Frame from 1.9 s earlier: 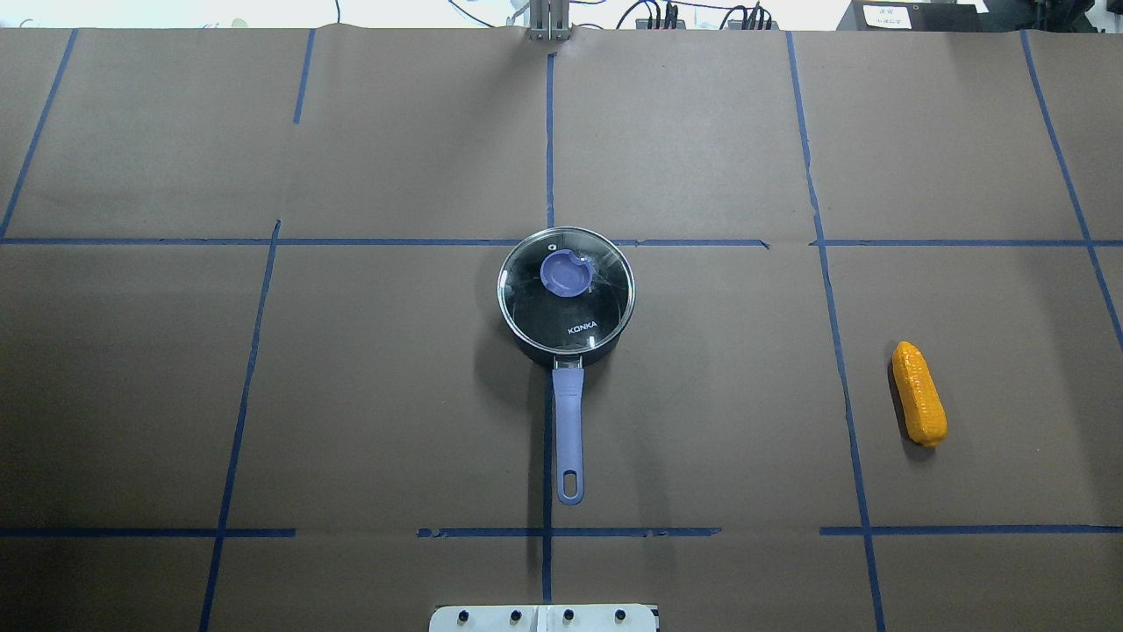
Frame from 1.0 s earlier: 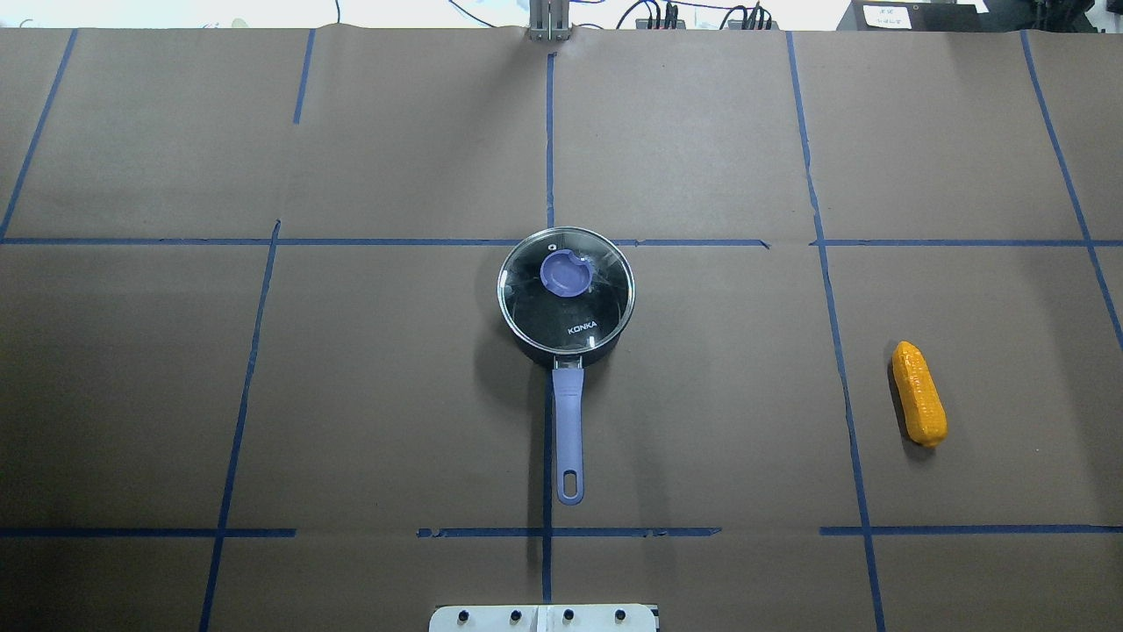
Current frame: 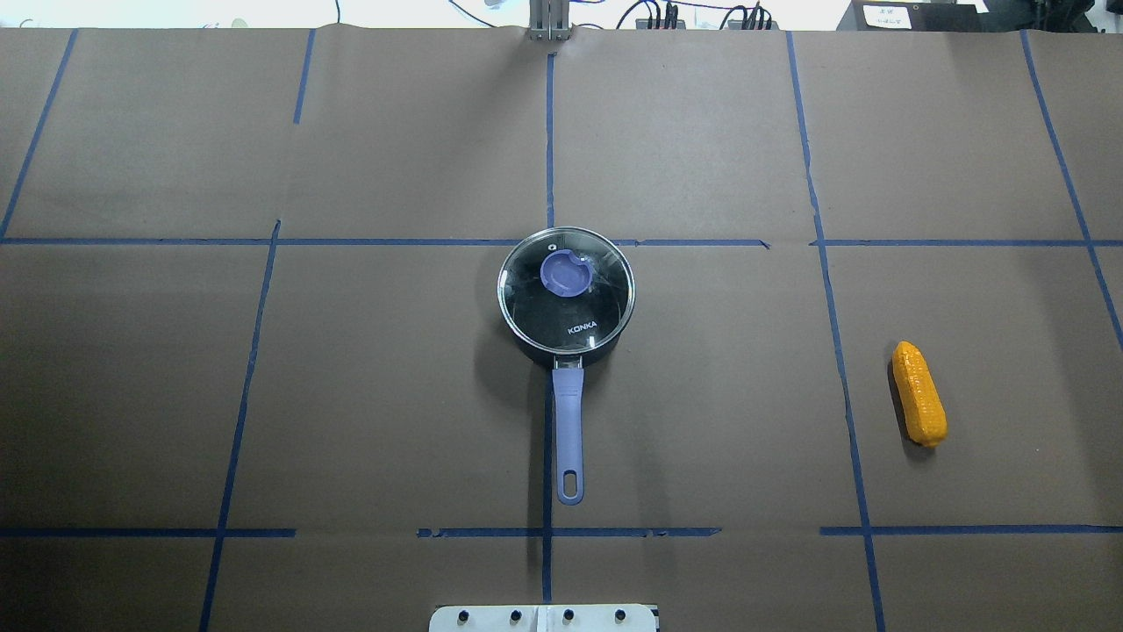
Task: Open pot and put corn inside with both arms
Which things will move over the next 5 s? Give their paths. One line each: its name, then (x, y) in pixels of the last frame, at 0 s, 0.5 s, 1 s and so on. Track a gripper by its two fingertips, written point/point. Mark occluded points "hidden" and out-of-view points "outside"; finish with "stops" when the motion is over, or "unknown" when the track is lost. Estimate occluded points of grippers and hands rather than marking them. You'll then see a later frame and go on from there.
robot's left gripper: outside outside outside (28, 181)/(109, 208) (189, 245)/(275, 259) (333, 286)/(419, 289) (460, 270)/(541, 269) (517, 255)/(593, 252) (530, 268)/(604, 267) stops

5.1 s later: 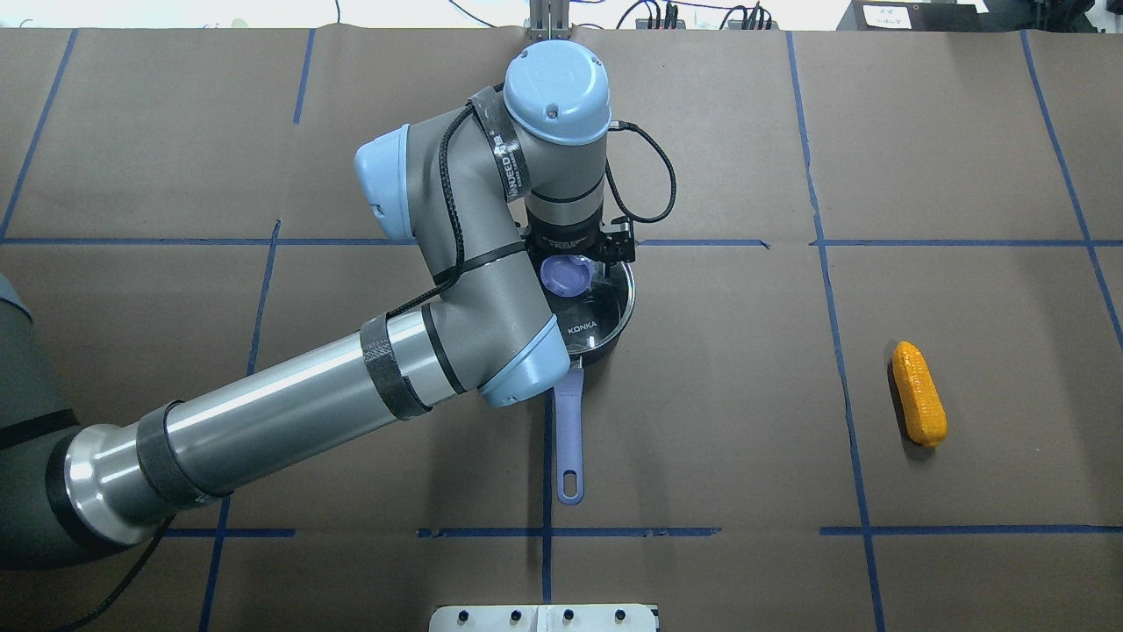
glass lid with purple knob: (565, 290) (565, 290) (571, 283) (569, 274) (409, 275) (346, 302) (348, 319) (353, 332) (354, 349) stops
robot's left gripper: (533, 275)/(603, 274) (533, 281)/(600, 280) (546, 271)/(596, 270) (505, 253)/(556, 251) (373, 259)/(425, 260) (314, 293)/(365, 295) (323, 315)/(371, 317) (328, 323)/(374, 324) (328, 341)/(373, 344) (326, 346)/(372, 349) (314, 336)/(380, 340)
robot's right gripper: outside outside outside outside outside outside outside (1043, 214)/(1109, 222) (986, 228)/(1050, 238) (973, 232)/(1037, 241) (956, 244)/(1020, 250)

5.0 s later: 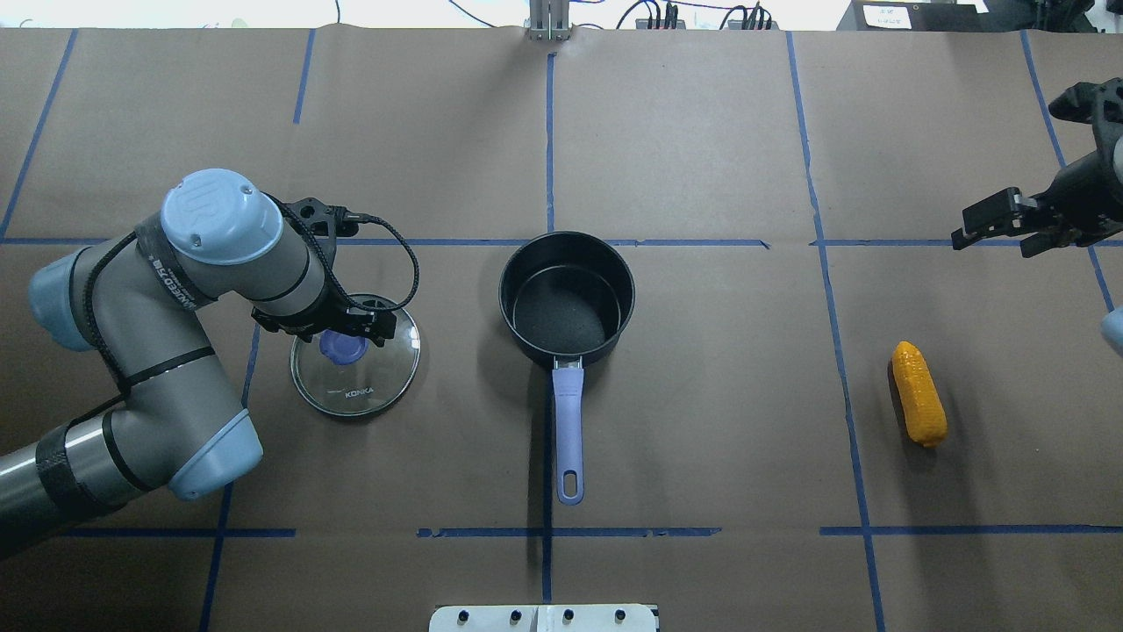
yellow corn cob: (918, 393) (918, 393) (918, 393) (918, 393) (918, 393) (918, 393) (894, 372) (856, 341) (737, 281) (655, 272) (602, 285)
robot's left gripper: (315, 336)/(380, 341) (303, 313)/(371, 314) (296, 286)/(366, 282) (294, 280)/(365, 276) (293, 280)/(364, 275) (293, 280)/(364, 275) (281, 270)/(353, 266) (218, 260)/(287, 267) (95, 252)/(160, 272) outside/(62, 270) outside/(16, 266)
robot's right gripper: (957, 243)/(1021, 250) (909, 282)/(972, 288) (897, 346)/(959, 348) (896, 388)/(958, 387) (895, 399)/(952, 397) (906, 400)/(932, 399) (904, 390)/(929, 389) (840, 345)/(866, 345) (729, 285)/(757, 286) (628, 269)/(657, 272) (585, 283)/(614, 286)

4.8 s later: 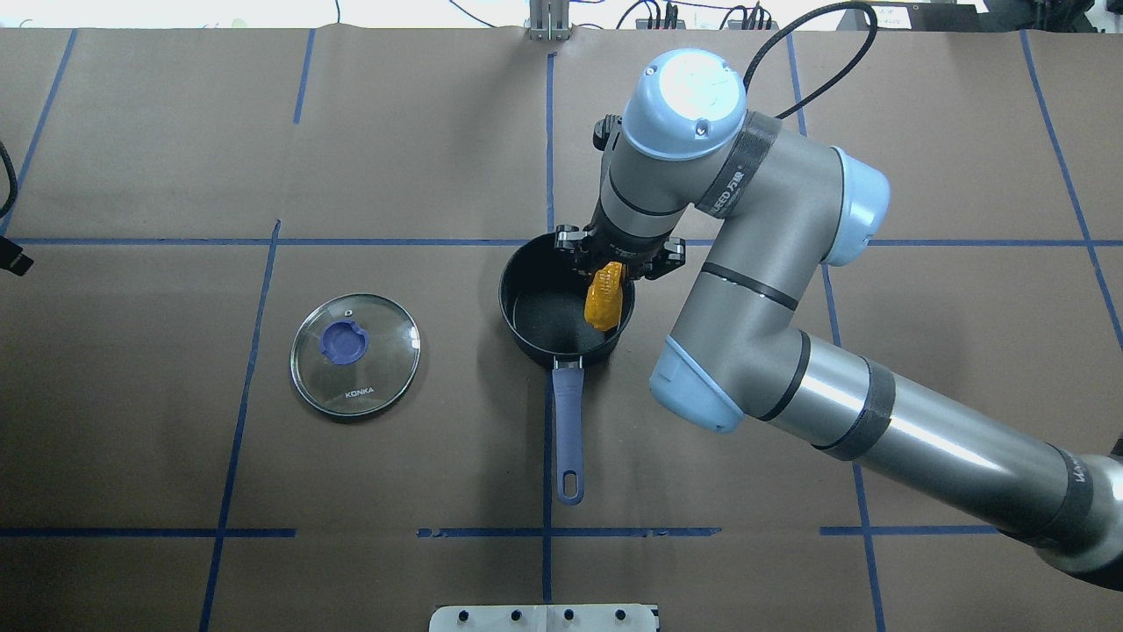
yellow corn cob: (607, 281) (589, 294) (572, 305) stops
robot's left gripper: outside/(25, 268) outside/(4, 265) outside outside outside outside outside stops
robot's right gripper: (593, 279)/(622, 282) (570, 283)/(598, 286) (547, 275)/(607, 283) (548, 253)/(619, 264) (609, 201)/(680, 214) (747, 169)/(816, 173) (933, 172)/(998, 167) outside outside outside outside

